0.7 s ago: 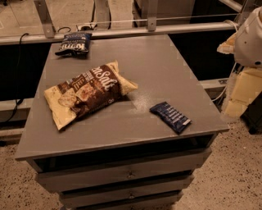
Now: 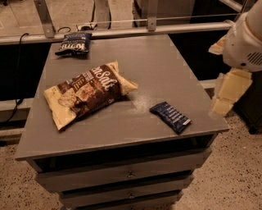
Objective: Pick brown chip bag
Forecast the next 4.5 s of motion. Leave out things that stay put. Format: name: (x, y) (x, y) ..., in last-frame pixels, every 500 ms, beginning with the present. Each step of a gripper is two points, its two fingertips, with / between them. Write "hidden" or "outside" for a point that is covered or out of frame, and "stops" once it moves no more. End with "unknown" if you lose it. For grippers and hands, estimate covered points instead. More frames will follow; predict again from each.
brown chip bag: (87, 94) (87, 94) (87, 94) (87, 94) (87, 94) (85, 96) (82, 98) (79, 99) (87, 92) (95, 85)
robot gripper: (214, 116)/(213, 107) (192, 109)/(191, 100) (169, 101)/(169, 94) (148, 95)/(148, 88) (125, 91)/(127, 84) (112, 93)/(116, 85) (100, 95)/(105, 87) (92, 95)/(96, 89) (101, 85)/(104, 82) (110, 77)/(112, 74)

